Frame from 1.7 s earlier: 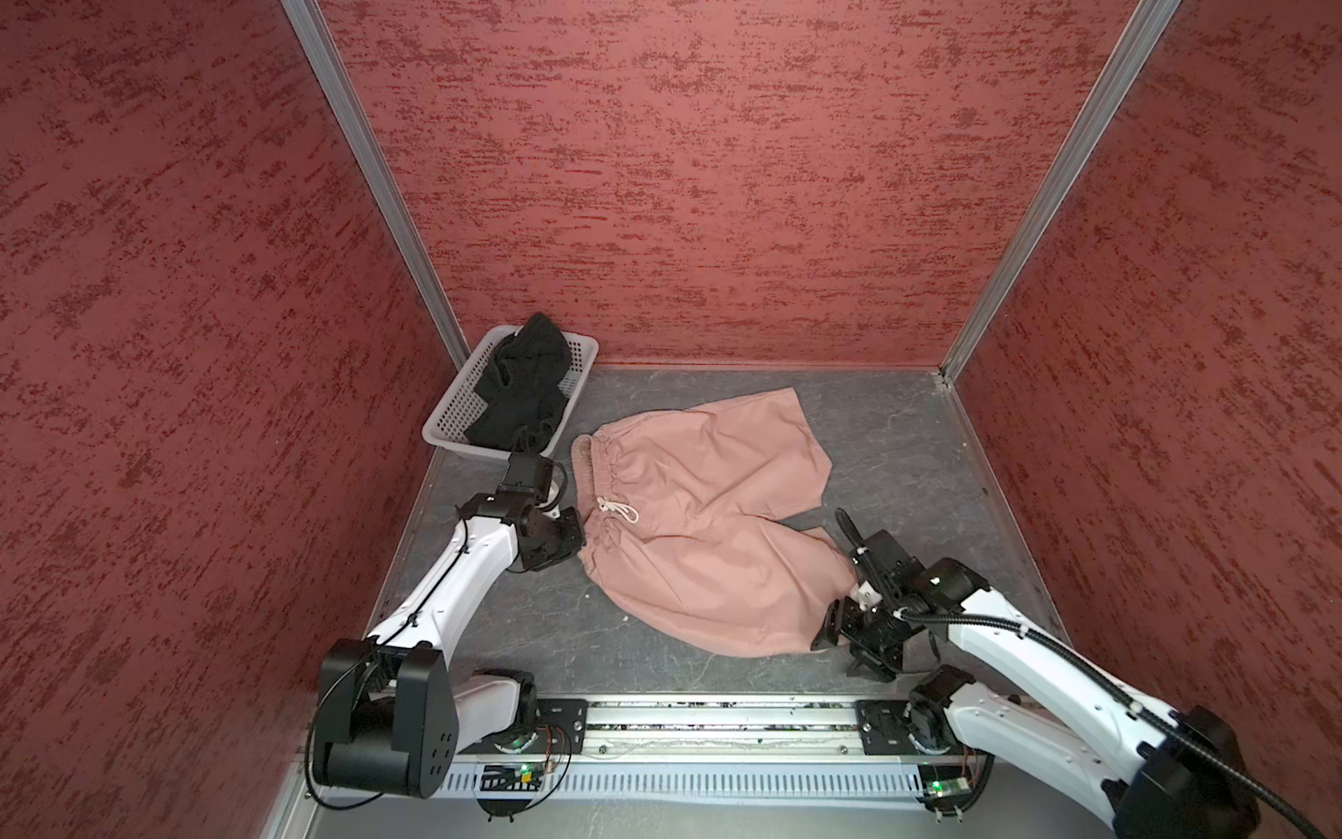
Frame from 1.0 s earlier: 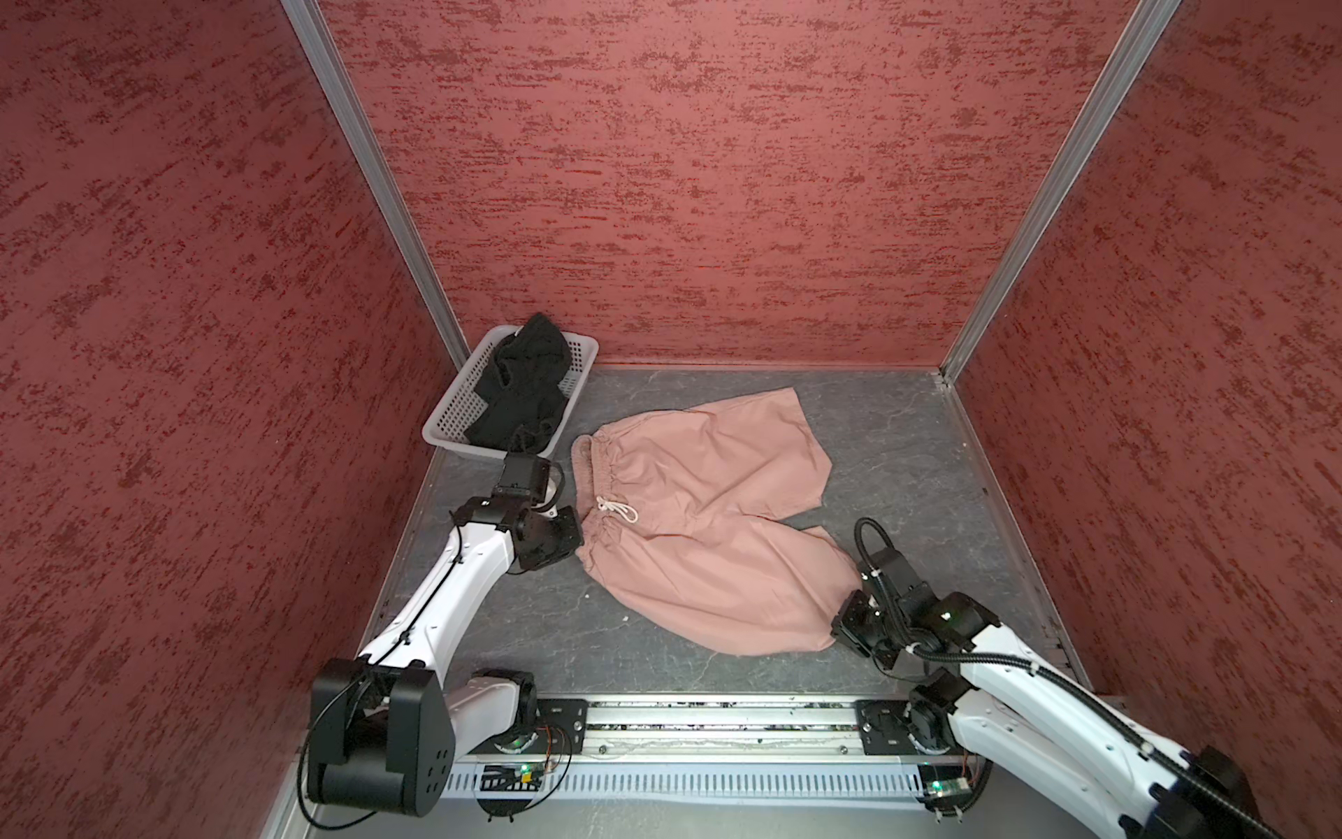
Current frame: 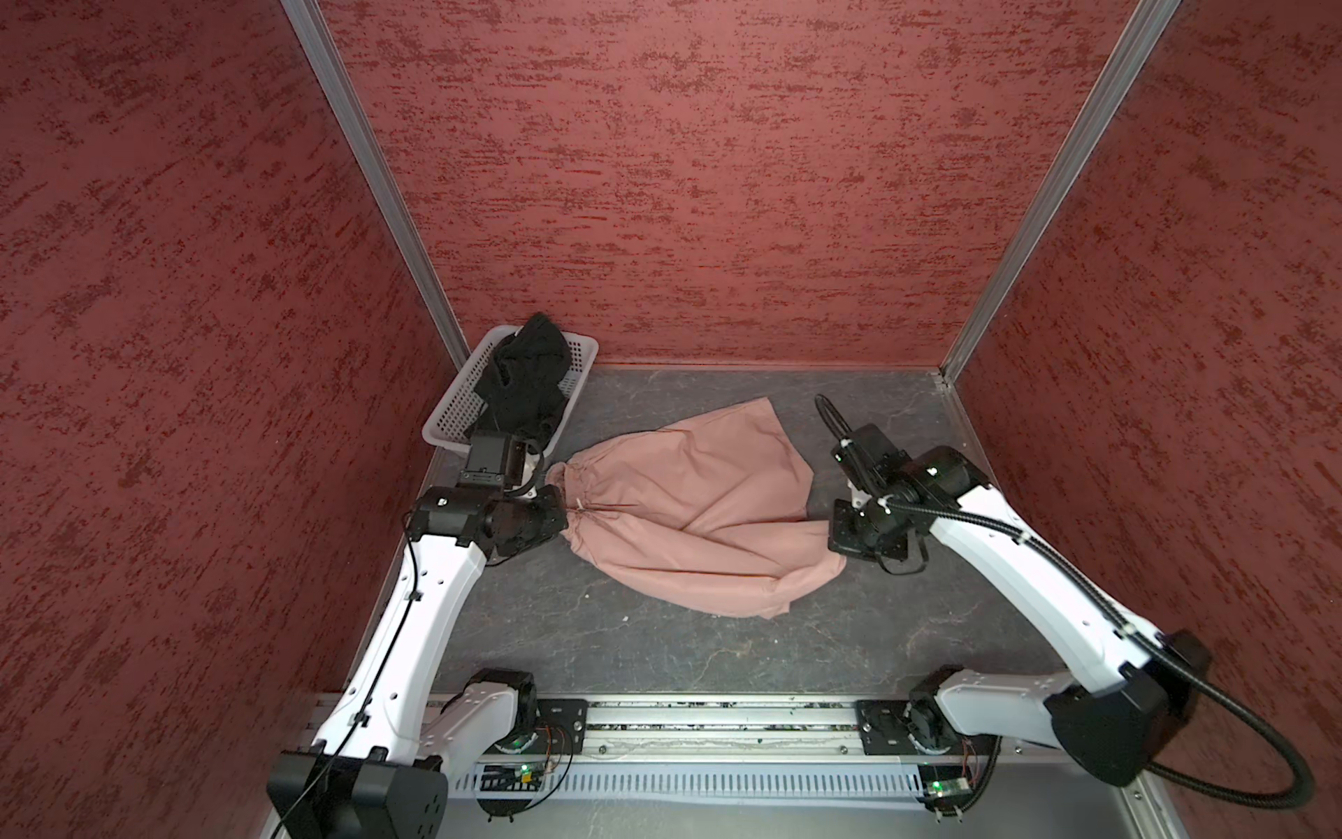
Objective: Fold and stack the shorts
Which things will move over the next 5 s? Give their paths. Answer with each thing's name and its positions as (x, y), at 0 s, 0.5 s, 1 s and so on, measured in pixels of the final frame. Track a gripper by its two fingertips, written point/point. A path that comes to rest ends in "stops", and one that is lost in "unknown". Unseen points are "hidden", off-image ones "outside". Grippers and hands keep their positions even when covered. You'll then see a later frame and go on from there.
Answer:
pink shorts: (698, 510) (686, 475) (679, 461) (676, 459) (675, 459) (675, 459) (675, 459) (685, 471) (701, 491) (715, 508) (715, 508)
robot's left gripper: (558, 523)/(559, 523) (546, 491)/(547, 491) (541, 472)/(543, 471) (539, 475)/(552, 470) (511, 451)/(561, 433) (546, 509)/(594, 491) (547, 515)/(592, 496) (564, 515)/(605, 501) (558, 539)/(607, 521) (602, 496)/(648, 486) (602, 518)/(647, 509)
robot's right gripper: (844, 550)/(844, 550) (817, 438)/(817, 438) (791, 395)/(791, 395) (749, 399)/(775, 397) (760, 416)/(788, 416) (759, 456)/(790, 449) (764, 459)/(783, 455) (801, 490)/(801, 490) (836, 511)/(867, 517) (787, 523)/(817, 534) (776, 501)/(801, 516)

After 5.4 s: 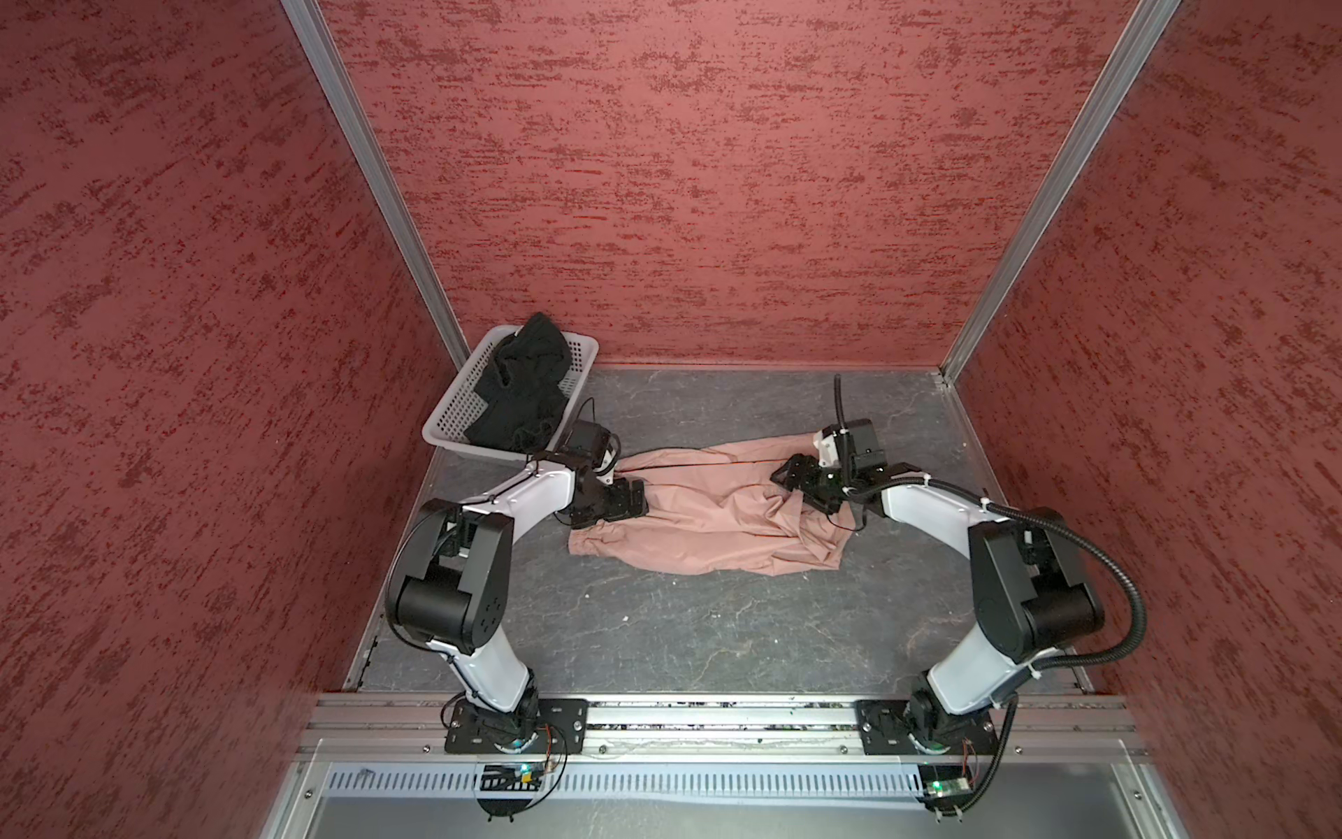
robot's left gripper: (602, 519)/(647, 510) (602, 519)/(647, 511) (598, 518)/(643, 510) (593, 518)/(638, 509) (593, 517)/(638, 508) (595, 512)/(639, 502) (583, 517)/(629, 505) (573, 535)/(620, 521) stops
robot's right gripper: (773, 477)/(797, 493) (774, 480)/(788, 489) (792, 435)/(792, 435) (809, 441)/(809, 441) (805, 450)/(808, 451) (823, 445)/(857, 456) (822, 540)/(847, 551) (817, 523)/(837, 529) (809, 531)/(822, 534) (821, 531)/(821, 531) (850, 545)/(850, 545)

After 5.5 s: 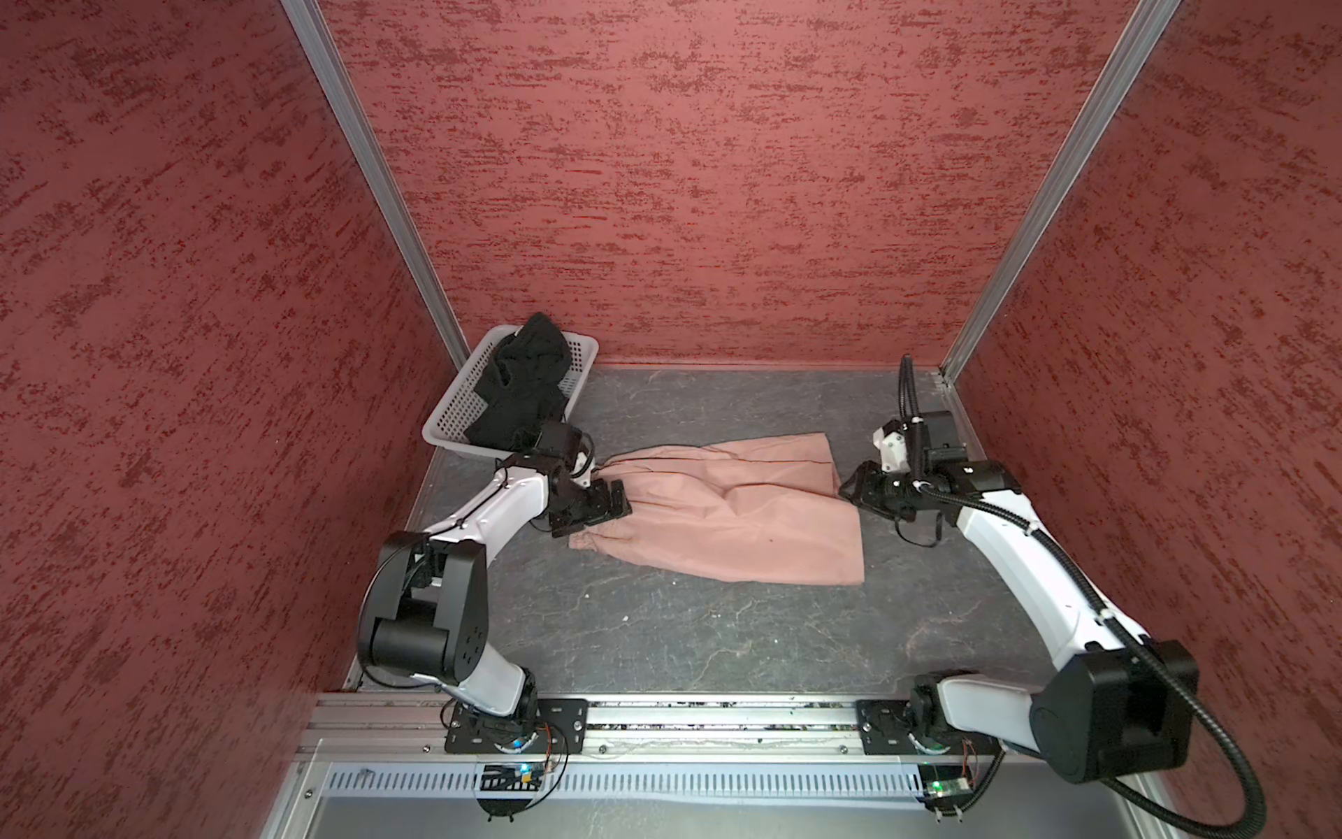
robot's left gripper: (586, 525)/(631, 511) (576, 494)/(624, 483) (572, 504)/(619, 492) (571, 499)/(616, 486) (569, 506)/(615, 492) (571, 507)/(616, 494) (571, 509)/(616, 495) (567, 501)/(612, 488) (567, 470)/(611, 457) (579, 479)/(623, 468) (579, 483)/(623, 472)
robot's right gripper: (839, 492)/(855, 499) (826, 474)/(859, 487) (813, 487)/(828, 494) (816, 454)/(819, 456) (834, 514)/(865, 532) (814, 490)/(833, 507) (808, 481)/(825, 500) (825, 463)/(825, 463) (826, 458)/(851, 472) (812, 475)/(834, 487) (809, 480)/(810, 480)

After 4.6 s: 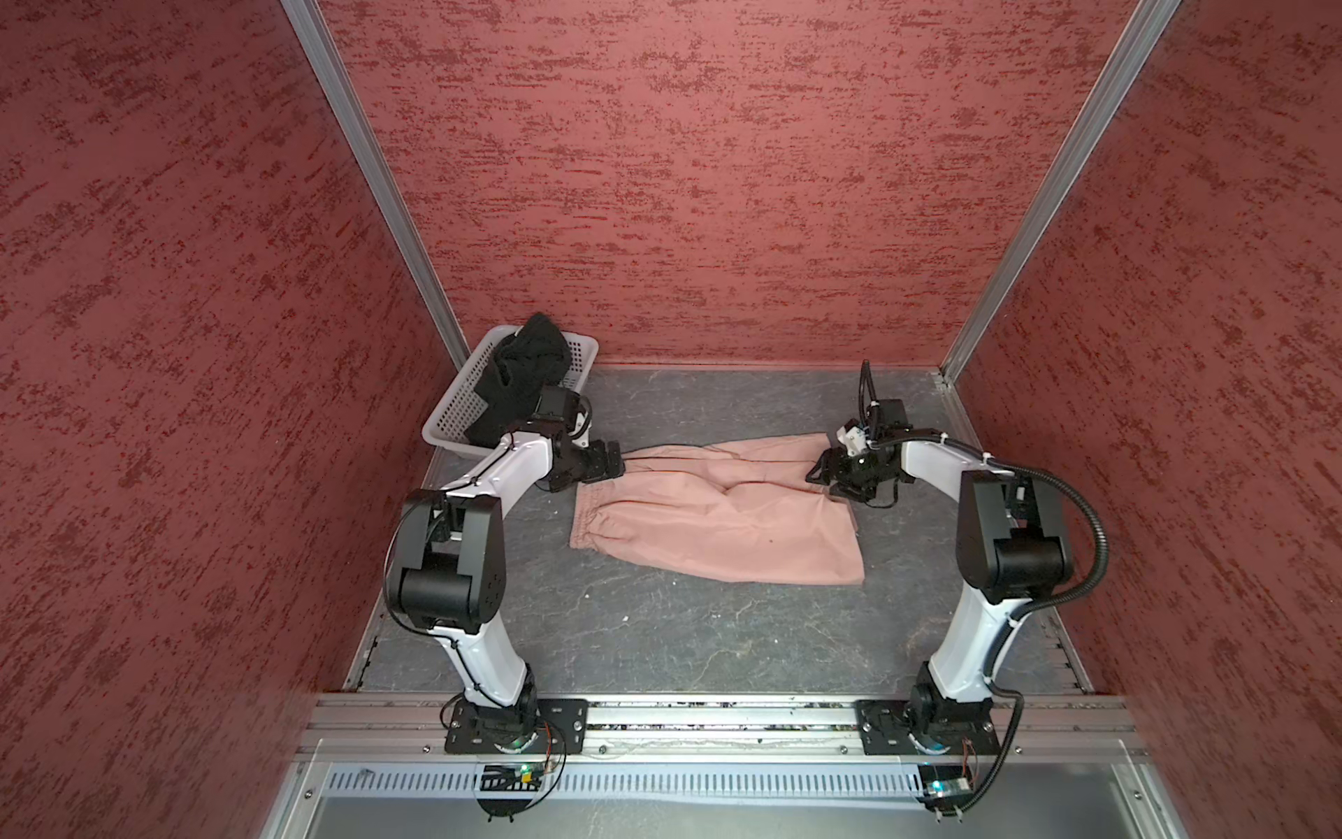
robot's left gripper: (579, 479)/(623, 469) (579, 483)/(623, 472) (579, 483)/(623, 473) (573, 482)/(619, 471) (583, 446)/(630, 440) (578, 483)/(624, 475) (563, 542)/(605, 518) (559, 526)/(594, 497) (483, 508)/(506, 469) (468, 524)/(482, 482) (474, 525)/(487, 484)
robot's right gripper: (808, 478)/(830, 490) (809, 474)/(809, 474) (812, 426)/(812, 426) (801, 426)/(821, 434) (798, 410)/(812, 413) (765, 495)/(775, 498) (805, 489)/(819, 496) (695, 503)/(718, 492) (611, 574)/(631, 529) (574, 555)/(589, 513) (594, 523)/(595, 522)

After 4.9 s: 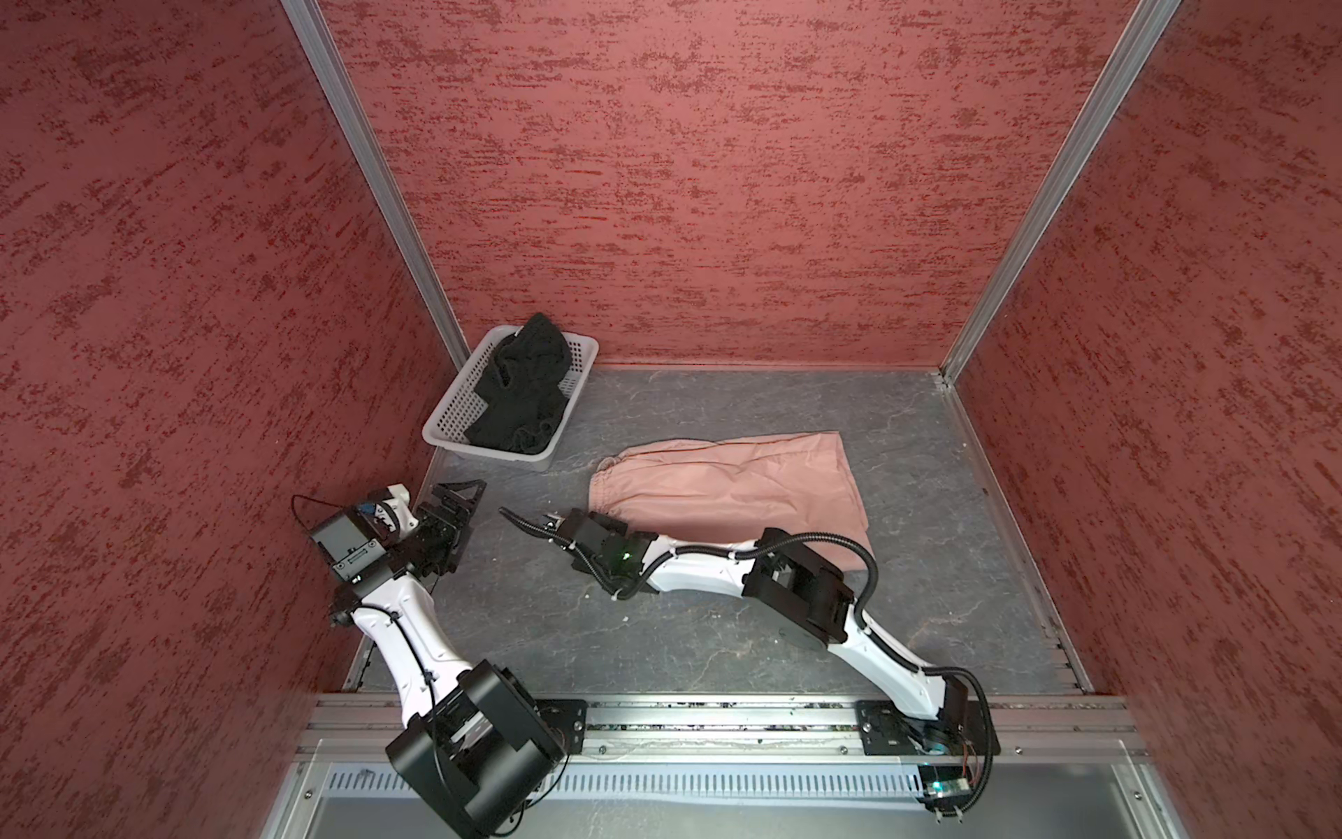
pink shorts: (734, 501) (746, 499) (753, 497) (753, 497) (753, 498) (732, 510) (695, 524) (679, 530) (694, 533) (717, 536) (725, 534)
robot's left gripper: (470, 525)/(483, 483) (519, 538)/(538, 499) (580, 542)/(602, 506) (606, 531)/(624, 497) (627, 507)/(632, 500) (614, 492)/(617, 490) (577, 468)/(581, 466) (605, 474)/(610, 473) (632, 455)/(637, 455) (722, 475)/(734, 477) (738, 434)/(795, 442)
robot's right gripper: (593, 525)/(593, 525) (611, 513)/(611, 512) (612, 518)/(612, 518) (610, 517)/(611, 516) (610, 521)/(611, 520) (645, 494)/(653, 487) (685, 537)/(685, 537) (631, 539)/(634, 538) (714, 482)/(734, 486) (774, 525)/(795, 534) (833, 482)/(850, 491)

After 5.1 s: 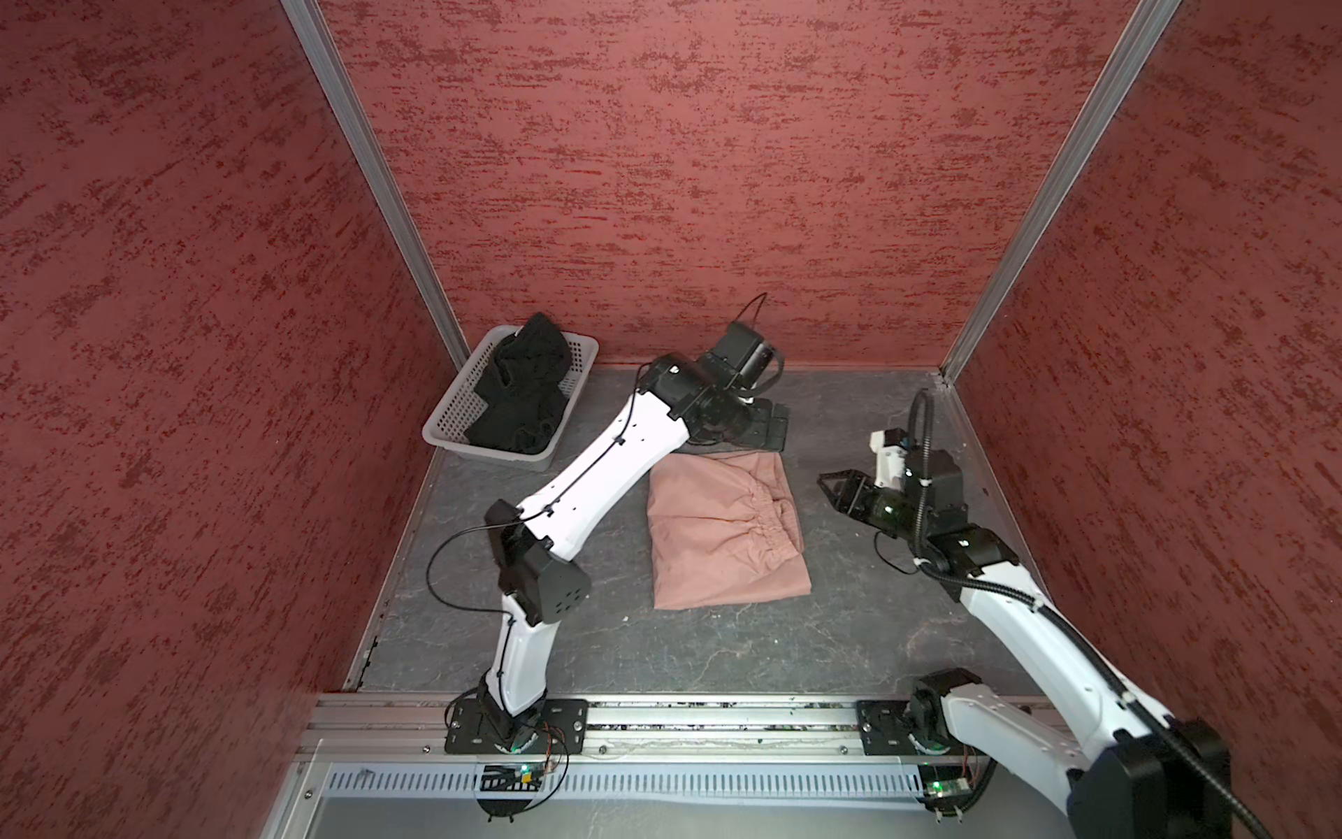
pink shorts: (725, 533) (725, 533) (730, 522) (782, 480) (782, 480) (807, 466) (860, 452) (872, 449) (874, 447) (900, 425) (906, 419)
robot's left gripper: (722, 429)/(779, 435) (622, 530)/(672, 520) (598, 504)/(646, 488) (593, 511)/(640, 494) (592, 514)/(639, 497) (596, 511)/(644, 495) (615, 491)/(663, 478) (614, 483)/(664, 471) (601, 483)/(650, 469) (590, 479)/(639, 465) (549, 447)/(600, 430)
robot's right gripper: (816, 480)/(832, 487) (740, 525)/(746, 525) (723, 548)/(723, 548) (795, 504)/(796, 504) (742, 473)/(742, 473) (764, 463)/(764, 463) (821, 433)/(821, 433) (834, 427)/(840, 430) (822, 494)/(822, 494) (863, 463)/(863, 463) (850, 451)/(864, 457)

